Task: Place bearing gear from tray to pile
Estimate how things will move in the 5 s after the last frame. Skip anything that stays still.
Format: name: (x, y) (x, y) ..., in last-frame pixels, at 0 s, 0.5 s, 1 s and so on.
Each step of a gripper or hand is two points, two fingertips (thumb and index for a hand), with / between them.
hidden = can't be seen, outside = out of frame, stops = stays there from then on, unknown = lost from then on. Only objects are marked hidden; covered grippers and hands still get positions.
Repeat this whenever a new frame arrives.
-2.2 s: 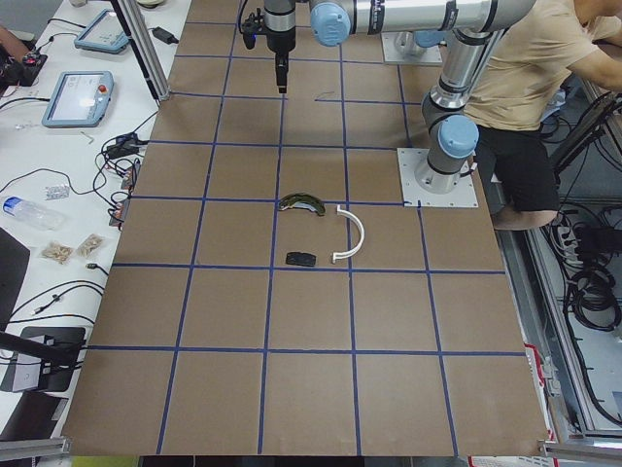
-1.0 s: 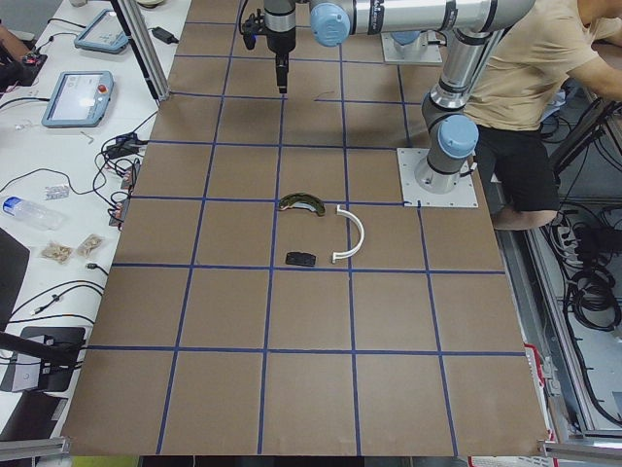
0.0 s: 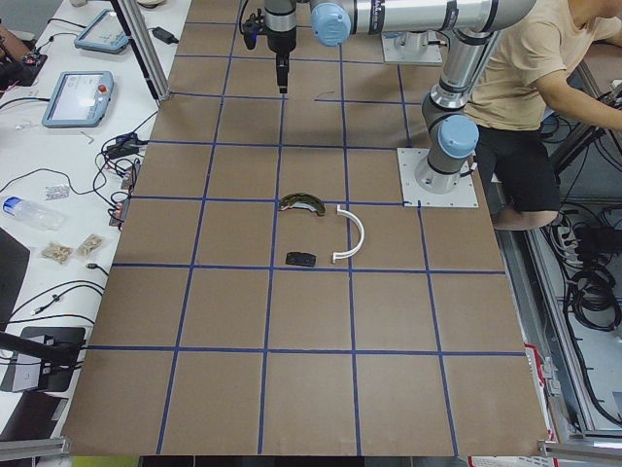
hand on the left: outside outside outside outside outside outside (615, 91)/(616, 100) (600, 93)/(597, 104) (606, 95)/(602, 107) (608, 99)/(604, 111) (602, 104)/(596, 117)
robot's right gripper: outside outside outside outside outside outside outside outside (270, 25)/(270, 21) (275, 65)/(275, 61) (299, 103)/(299, 99)

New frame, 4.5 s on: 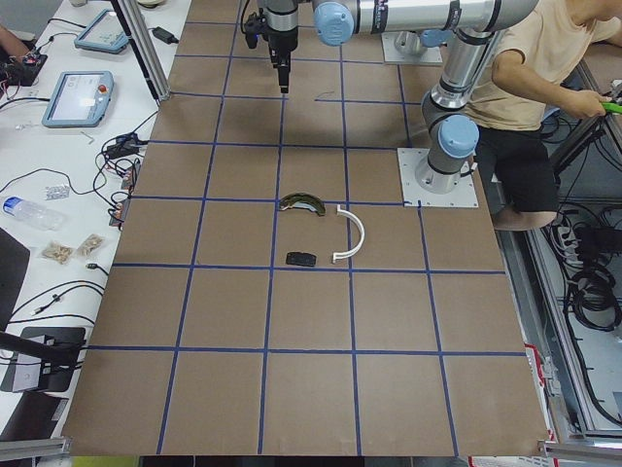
hand on the left: (608, 99)/(604, 112) (601, 105)/(595, 117) (590, 105)/(583, 118) (578, 105)/(571, 118) outside outside outside outside outside outside (605, 108)/(602, 120)
robot's left gripper: (285, 94)/(285, 74) (285, 94)/(285, 74) (284, 96)/(284, 76) (282, 100)/(283, 80) (285, 99)/(285, 81) (292, 103)/(292, 86) (296, 114)/(295, 98) (296, 118)/(296, 106) (298, 119)/(298, 108) (299, 117)/(300, 109) (295, 114)/(295, 110)
robot's right gripper: (276, 69)/(276, 65) (301, 105)/(300, 101) (289, 90)/(287, 81) (276, 22)/(274, 9) outside outside outside outside outside outside outside

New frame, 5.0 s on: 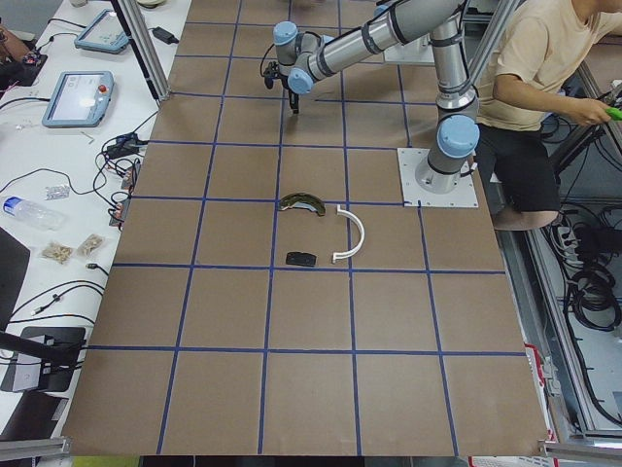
small black bearing gear: (295, 112) (274, 127) (260, 151) (269, 178) (277, 206) (286, 220) (293, 224) (301, 225) stops
small black bearing gear: hidden hidden hidden hidden (262, 43) (273, 66) (286, 92) (295, 105) hidden hidden hidden
hand on the left: (610, 107)/(607, 120) (547, 118)/(542, 130) (502, 127)/(493, 139) (507, 127)/(499, 141) (513, 128)/(504, 142) (511, 127)/(502, 143) (511, 126)/(503, 142) (519, 126)/(511, 141) (527, 124)/(518, 137) (534, 123)/(524, 137) (541, 127)/(533, 144)
hand on the right: outside outside (523, 65)/(517, 76) (517, 98)/(510, 110) (510, 131)/(504, 144) (506, 144)/(500, 157) (508, 144)/(502, 157) (514, 145)/(509, 158) (521, 140)/(515, 151) (526, 135)/(520, 145) (531, 137)/(526, 148)
robot's left gripper: (296, 114)/(296, 110) (275, 120)/(275, 116) (261, 153)/(262, 147) (269, 191)/(269, 185) (281, 212)/(281, 206) (290, 222)/(291, 216) (296, 225)/(297, 219) (297, 227)/(297, 216) (290, 226)/(292, 203) (266, 183)/(266, 160) (264, 128)/(268, 109)
robot's right gripper: outside outside outside (276, 1)/outside (262, 29)/(260, 27) (273, 71)/(271, 68) (296, 105)/(295, 101) (295, 105)/(293, 97) (272, 54)/(271, 40) (280, 4)/outside outside

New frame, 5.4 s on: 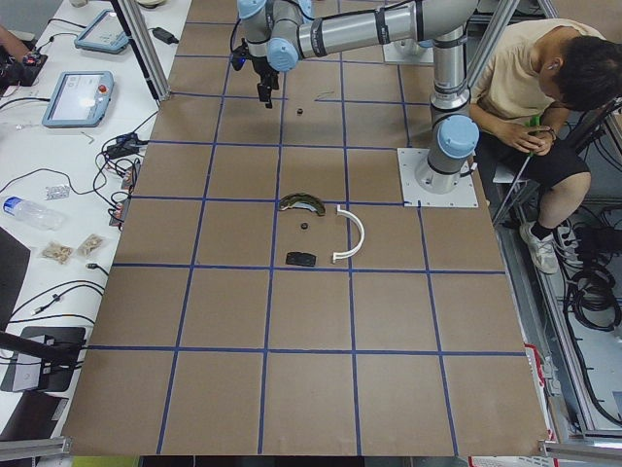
small black bearing gear: (299, 111) (299, 111) (299, 111) (299, 111) (299, 111) (299, 111) (292, 107) (283, 143) (273, 180) (268, 215) (283, 232)
hand on the left: (546, 129)/(540, 149) (548, 134)/(542, 152) (550, 139)/(544, 155) (552, 144)/(546, 158) (550, 146)/(544, 160) (547, 148)/(541, 161) stops
hand on the right: (535, 138)/(531, 150) (535, 130)/(530, 141) (535, 123)/(529, 132) (535, 115)/(528, 123) (538, 111)/(532, 118) (540, 107)/(536, 114) (540, 107)/(536, 114) (539, 108)/(534, 114) (537, 108)/(532, 115) (533, 113)/(528, 120) (523, 132)/(518, 139)
robot's left gripper: (273, 103)/(280, 86) (286, 111)/(293, 95) (291, 115)/(297, 99) (293, 117)/(299, 103) (295, 116)/(299, 107) (297, 115)/(299, 109) (292, 111)/(294, 107) (266, 117)/(268, 112) (253, 163)/(254, 157) (276, 218)/(277, 211) (288, 233)/(289, 226)

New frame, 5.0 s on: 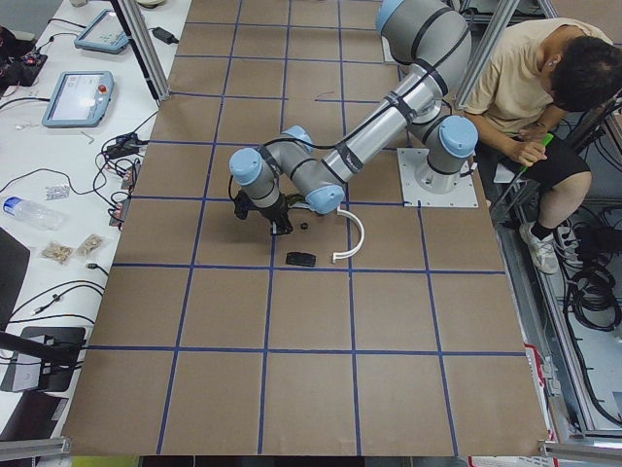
small black bearing gear: (283, 232) (289, 233) (295, 234) (297, 234) (300, 234) (303, 234) stops
hand on the left: (544, 148)/(538, 161) (543, 148)/(538, 161) (543, 148)/(537, 161) (543, 148)/(538, 161) (544, 147)/(538, 161) (545, 147)/(539, 160) (545, 147)/(540, 160) (546, 149)/(541, 162) (548, 152)/(542, 165) (550, 156)/(543, 169) (552, 159)/(543, 173)
hand on the right: (523, 131)/(518, 139) (524, 134)/(518, 143) (525, 138)/(519, 147) (524, 144)/(518, 154) (516, 155)/(511, 166) (508, 166)/(503, 179) (503, 174)/(499, 188) (509, 171)/(505, 184) (513, 168)/(509, 181) stops
robot's left gripper: (288, 233)/(288, 226) (297, 233)/(297, 227) (301, 234)/(301, 228) (302, 235)/(302, 228) (303, 235)/(303, 229) (302, 239)/(303, 225) (284, 226)/(286, 201) (256, 154)/(260, 132) (265, 96)/(269, 78) (287, 91)/(289, 72) (299, 91)/(302, 72)

